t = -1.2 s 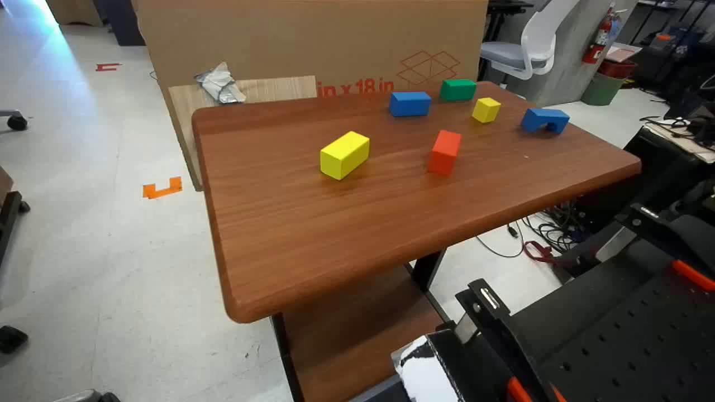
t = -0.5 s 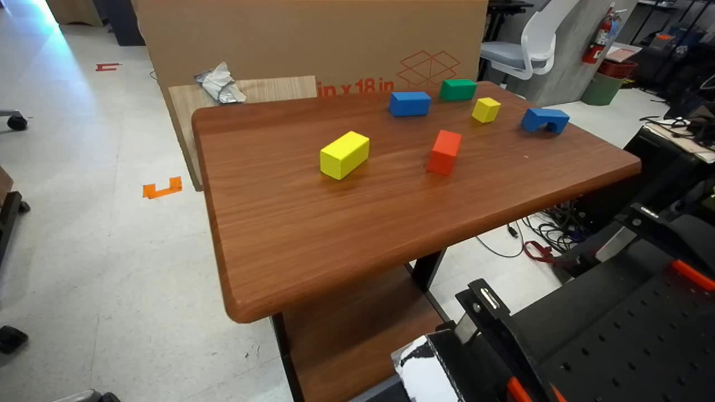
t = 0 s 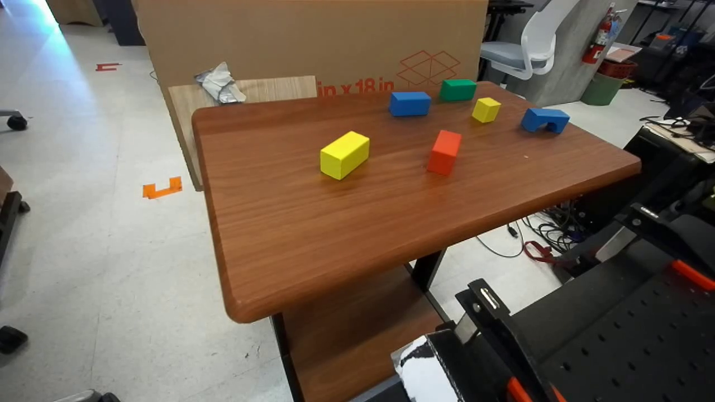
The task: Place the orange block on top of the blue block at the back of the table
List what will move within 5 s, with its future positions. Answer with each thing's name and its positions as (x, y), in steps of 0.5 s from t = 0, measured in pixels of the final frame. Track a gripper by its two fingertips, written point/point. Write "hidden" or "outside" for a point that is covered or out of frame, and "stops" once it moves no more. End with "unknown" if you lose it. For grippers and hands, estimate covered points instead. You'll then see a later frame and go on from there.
orange arch block: (445, 152) (445, 152) (445, 152) (445, 152) (445, 152) (445, 152) (445, 151) (442, 140) (420, 88) (414, 54) (415, 68)
gripper: outside outside (550, 65)/(534, 93) (513, 104)/(501, 142) (499, 119)/(494, 158) (466, 132)/(458, 170) (445, 137)/(433, 172) (440, 138)/(426, 159) (418, 87)/(390, 93) (422, 54)/(387, 55) (430, 75)/(394, 77)

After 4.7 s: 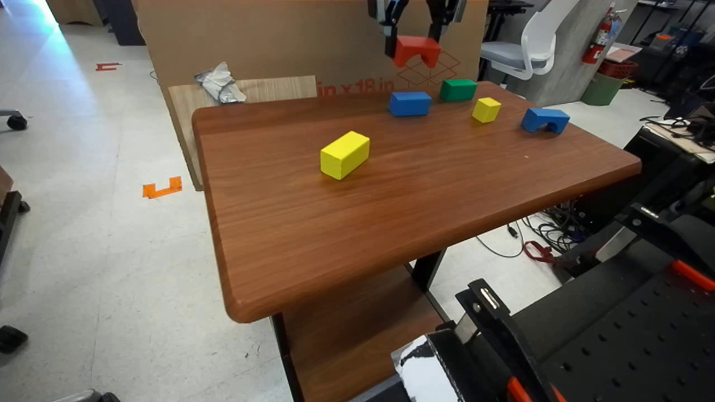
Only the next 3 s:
orange arch block: (417, 51) (415, 76) (413, 82) stops
gripper: (428, 60)/(392, 61) (428, 83)/(392, 86) (426, 88)/(391, 91) (429, 91)/(393, 95) (433, 84)/(383, 91) (434, 43)/(383, 49) (438, 42)/(387, 48)

